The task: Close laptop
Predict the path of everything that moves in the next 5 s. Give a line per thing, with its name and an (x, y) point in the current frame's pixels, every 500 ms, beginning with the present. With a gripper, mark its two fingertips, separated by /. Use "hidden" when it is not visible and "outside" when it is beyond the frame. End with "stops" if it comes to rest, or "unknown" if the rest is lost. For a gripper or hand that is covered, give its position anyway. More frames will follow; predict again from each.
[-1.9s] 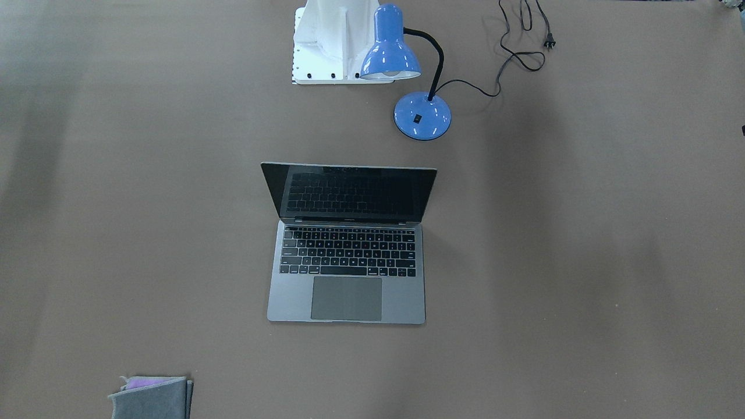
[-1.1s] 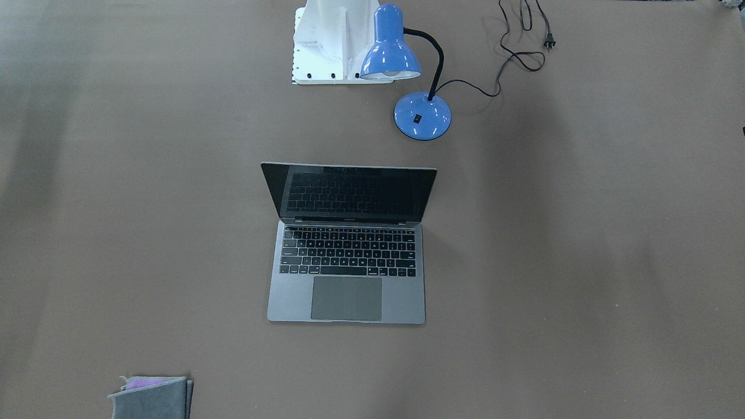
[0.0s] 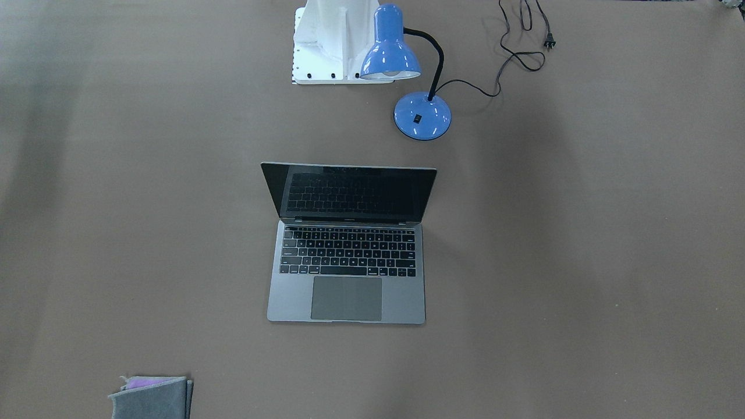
robot's left gripper: outside/(744, 149) outside outside/(737, 176) (671, 193)/(635, 172) (547, 176)/(537, 169) (476, 156)/(476, 156) (428, 146)/(428, 146) (410, 144)/(410, 144) (408, 145)/(408, 145) (408, 155)/(408, 155) (408, 170)/(408, 170)
robot's right gripper: outside outside outside (37, 134)/outside (106, 118)/(98, 121) (170, 106)/(170, 106) (232, 105)/(232, 105) (276, 117)/(276, 117) (279, 143)/(279, 143) (276, 155)/(276, 155) (275, 167)/(275, 167)

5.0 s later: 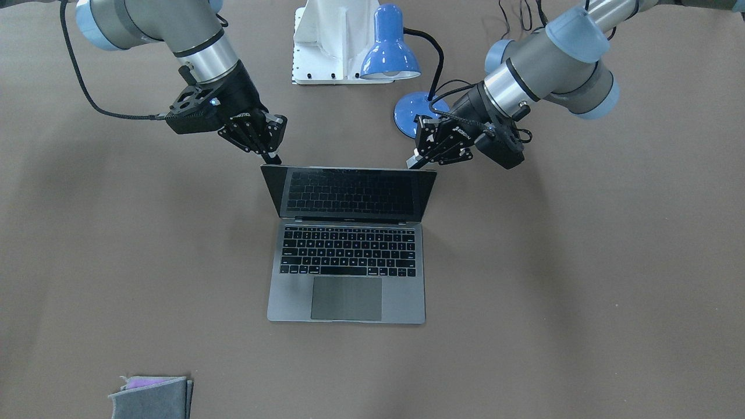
grey laptop: (348, 243) (348, 251) (348, 259) (347, 267) stops
robot's left gripper: (408, 170)/(408, 170) (417, 186)/(417, 186) (420, 204)/(420, 204) (420, 229)/(420, 229) (426, 261)/(426, 261) (414, 288)/(414, 288) (413, 293)/(413, 293) (417, 295)/(417, 295) (410, 286)/(410, 286) (455, 239)/(449, 238) (628, 192)/(586, 181)
robot's right gripper: (275, 167)/(275, 167) (275, 176)/(275, 176) (271, 196)/(271, 196) (268, 226)/(268, 226) (274, 241)/(274, 241) (279, 270)/(279, 270) (280, 279)/(280, 279) (284, 276)/(284, 276) (283, 272)/(283, 272) (222, 239)/(219, 238) (85, 192)/(45, 189)

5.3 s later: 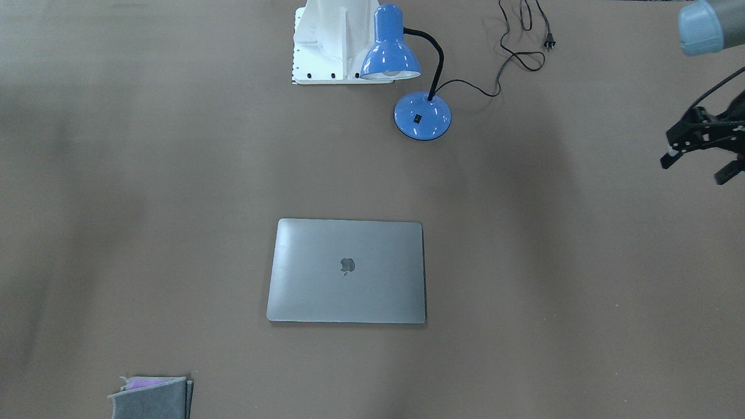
robot's left gripper: (707, 180)/(658, 166) outside/(730, 139) outside outside stops

